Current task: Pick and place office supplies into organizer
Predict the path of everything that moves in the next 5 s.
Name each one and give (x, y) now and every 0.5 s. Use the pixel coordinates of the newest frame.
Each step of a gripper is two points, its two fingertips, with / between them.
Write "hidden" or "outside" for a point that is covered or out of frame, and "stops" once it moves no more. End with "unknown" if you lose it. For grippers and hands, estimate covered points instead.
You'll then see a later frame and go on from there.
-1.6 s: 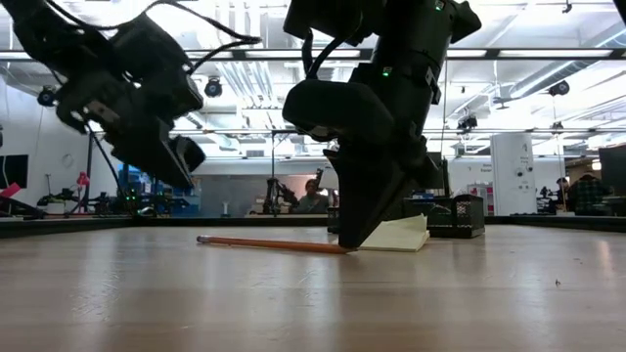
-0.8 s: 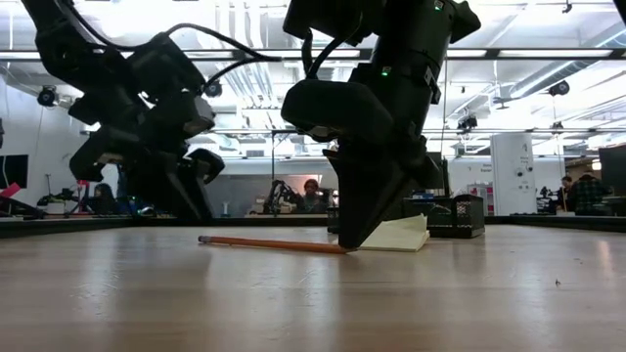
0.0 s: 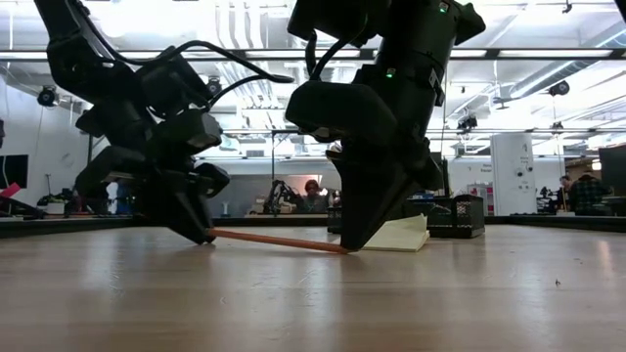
orange pencil: (280, 242) (260, 203) (260, 155) (302, 107) (343, 119) (367, 145) (383, 167) (379, 171) stops
robot's left gripper: (209, 238)/(203, 239) (206, 234)/(206, 234) (220, 121)/(220, 121) (297, 73)/(297, 74) (318, 101)/(317, 101) (340, 130)/(337, 133) (360, 98)/(354, 107) (296, 118)/(288, 115) (218, 171)/(212, 167) (207, 151)/(201, 144) (202, 158)/(196, 152)
robot's right gripper: (350, 258)/(350, 258) (351, 248)/(351, 248) (476, 161)/(476, 161) (506, 147)/(506, 147) (502, 142)/(502, 142) (515, 144)/(515, 144) (522, 146)/(522, 146) (493, 163)/(493, 163) (432, 186)/(426, 183) (419, 230)/(397, 216) (420, 248)/(404, 231)

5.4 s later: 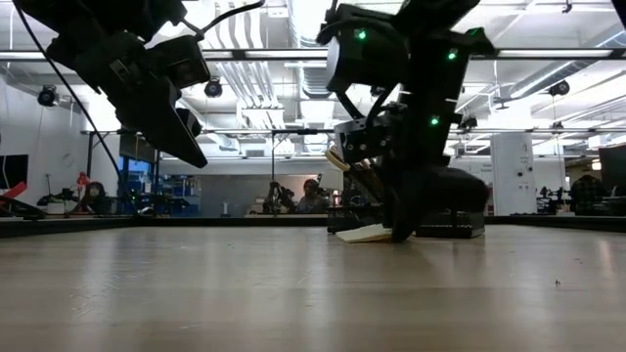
orange pencil: hidden hidden (380, 180) (381, 181) (381, 181) (381, 181) (381, 181) (385, 181) (390, 181) stops
yellow sticky note pad: (377, 233) (361, 225) (368, 189) (407, 145) (432, 183) (438, 204) (441, 218) (441, 222) stops
robot's left gripper: (201, 160)/(195, 154) (207, 154)/(201, 148) (210, 152)/(204, 145) (209, 153)/(203, 146) (206, 156)/(200, 149) (205, 160)/(199, 154) (204, 160)/(199, 154) (206, 158)/(200, 152) (228, 102)/(224, 91) (251, 40)/(248, 29) outside
robot's right gripper: (397, 249)/(390, 238) (390, 247)/(390, 246) (351, 173)/(351, 173) (420, 121)/(420, 121) (451, 164)/(451, 164) (462, 197)/(462, 197) (446, 210)/(447, 206) (409, 198)/(412, 190) (423, 102)/(432, 97) (461, 94)/(488, 101) (364, 30)/(364, 30)

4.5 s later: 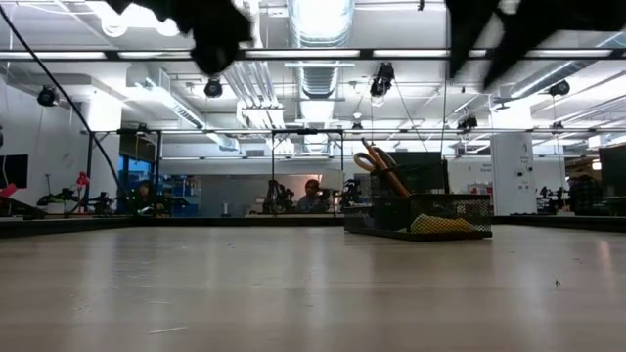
robot's left gripper: (251, 40)/(248, 29) outside outside outside outside (140, 11)/(140, 10) (140, 25)/(139, 24) (139, 23)/(138, 23) (142, 28)/(141, 27) (144, 45)/(144, 44) (144, 49)/(143, 48)
robot's right gripper: (461, 94)/(488, 101) (364, 30)/(364, 30) (404, 9)/(404, 9) outside (378, 17)/(378, 17) (410, 6)/(410, 6) (435, 26)/(435, 27) outside (505, 45)/(505, 46) (496, 62)/(496, 62) (498, 51)/(498, 52)

